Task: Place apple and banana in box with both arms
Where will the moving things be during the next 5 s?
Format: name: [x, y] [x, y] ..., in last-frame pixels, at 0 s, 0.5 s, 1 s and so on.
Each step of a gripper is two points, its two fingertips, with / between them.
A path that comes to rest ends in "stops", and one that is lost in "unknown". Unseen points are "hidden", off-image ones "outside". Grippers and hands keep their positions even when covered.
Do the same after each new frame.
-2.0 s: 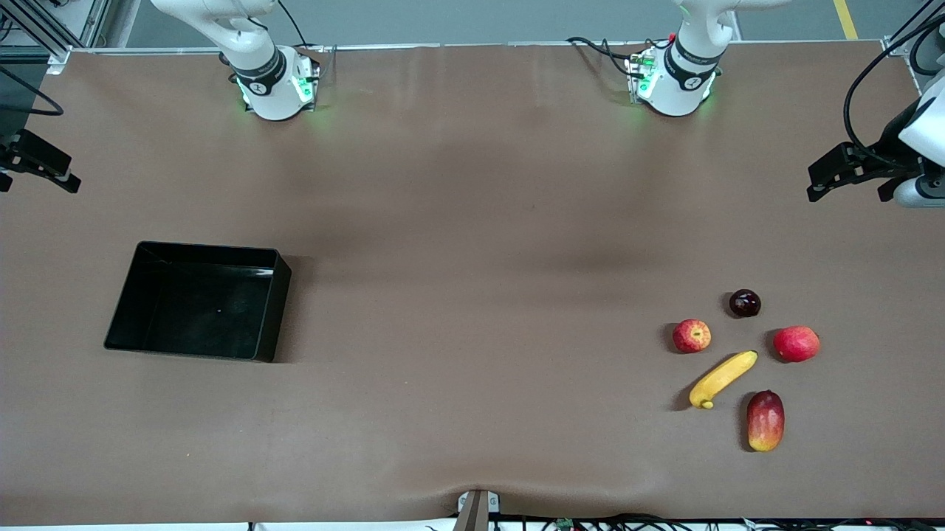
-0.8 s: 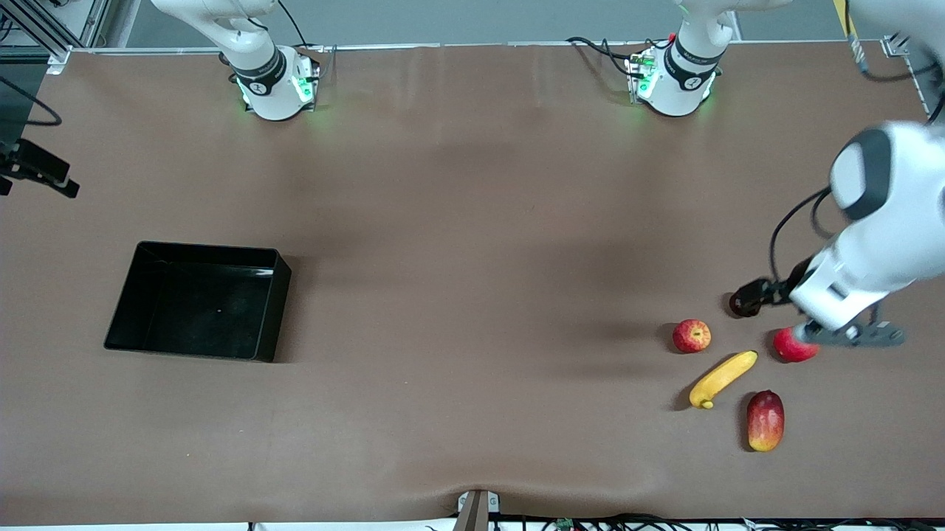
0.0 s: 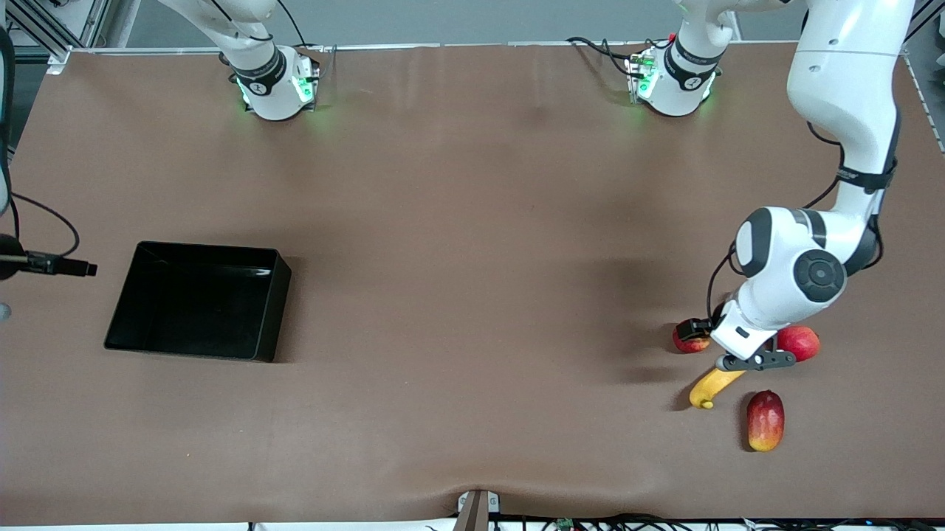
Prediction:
black box: [198, 301] [198, 301] [198, 301] [204, 294] [227, 288] [318, 293] [409, 297] [483, 301] [490, 302] stops
red-yellow apple: [691, 336] [691, 336] [693, 339] [695, 337] [693, 330] [670, 307] [648, 284] [618, 264] [582, 260] hidden [530, 280]
robot's left gripper: [682, 338]/[723, 335] [673, 333]/[712, 329] [679, 336]/[705, 334] [687, 344]/[715, 342] [680, 328]/[711, 326] [673, 307]/[704, 306] [661, 274]/[694, 275] [605, 252]/[637, 251] [551, 258]/[581, 258] [514, 272]/[542, 271] [513, 283]/[540, 283]
robot's right gripper: [46, 264]/[92, 271] [89, 294]/[129, 296] [121, 295]/[141, 295] [136, 294]/[138, 294] [153, 291]/[155, 291] [248, 289]/[250, 289] [344, 291]/[346, 291] [418, 298]/[420, 298] [391, 306]/[420, 310] [273, 325]/[320, 329] [127, 315]/[178, 323]

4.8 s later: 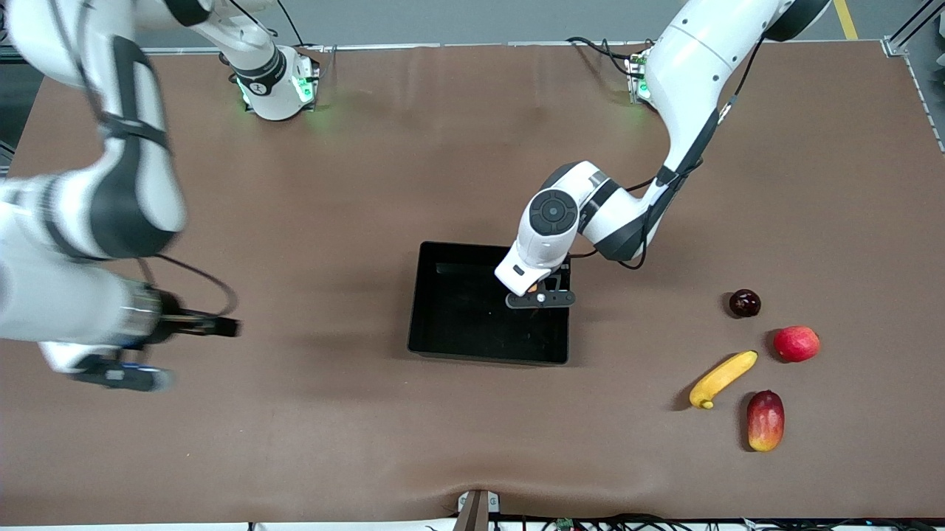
yellow banana: [722, 379] [722, 379] [722, 379] [722, 379] [722, 379] [722, 379] [722, 379] [722, 379] [722, 379] [718, 377] [711, 360]
robot's left gripper: [514, 282]/[541, 281] [510, 284]/[537, 284] [506, 290]/[546, 289] [556, 308]/[603, 306] [642, 338]/[689, 346] [686, 363]/[730, 386] [691, 380]/[724, 409] [691, 390]/[718, 412] [697, 398]/[710, 409] [697, 401]/[703, 407] [698, 393]/[705, 398]
robot's right gripper: [186, 323]/[235, 330] [48, 289]/[102, 297] outside/[48, 222] [3, 175]/[64, 183] [5, 177]/[67, 185] [18, 181]/[81, 186] stops

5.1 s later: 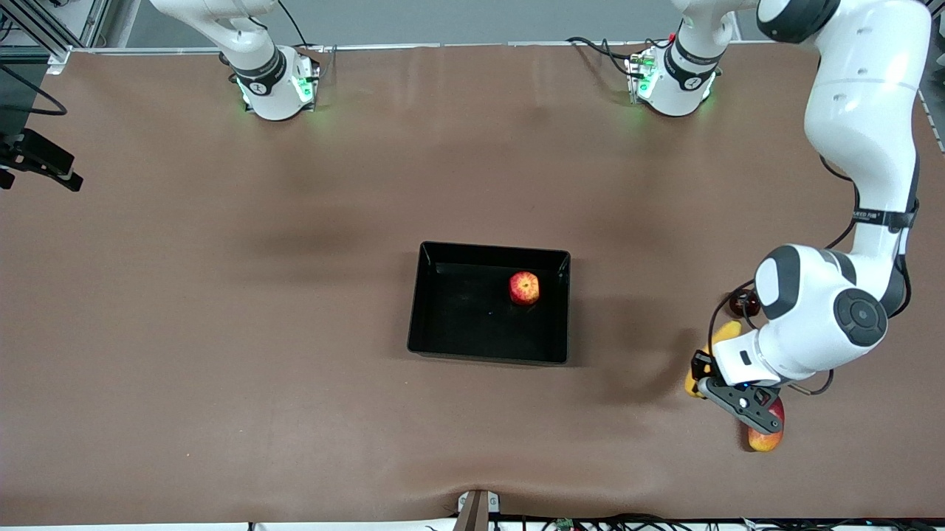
yellow banana: [710, 357] [618, 316] [567, 294] hidden [480, 289] [481, 291] [479, 293] hidden [475, 286] stops
robot's left gripper: [696, 390]/[703, 395] [621, 360]/[629, 364] [527, 317]/[535, 319] [477, 307]/[485, 308] [465, 317]/[473, 318] [465, 321]/[472, 322] [460, 324]/[467, 325] [447, 323]/[476, 327] [451, 318]/[496, 321] [521, 325]/[572, 325] [601, 335]/[655, 331]

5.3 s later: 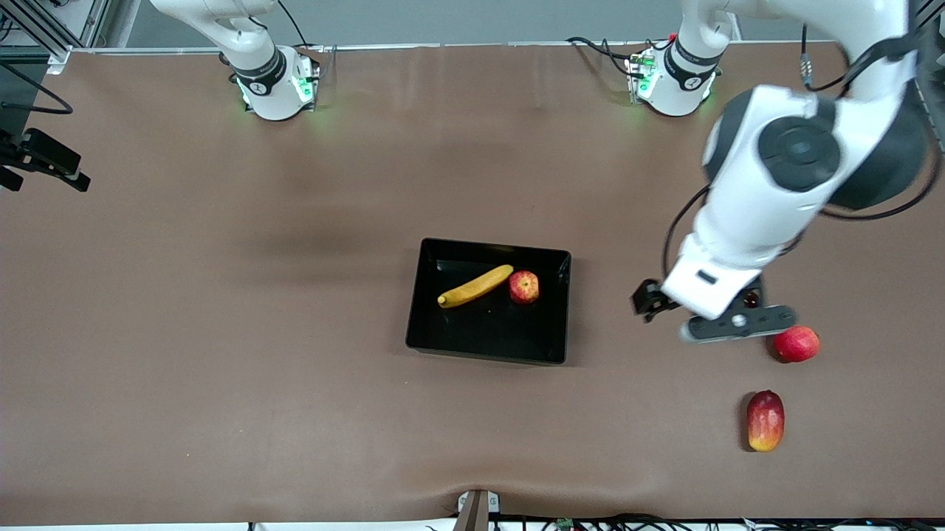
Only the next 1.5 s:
robot's left gripper: [645, 318]/[702, 311] [737, 272]/[797, 265] [760, 206]/[822, 203] [761, 183]/[824, 181]

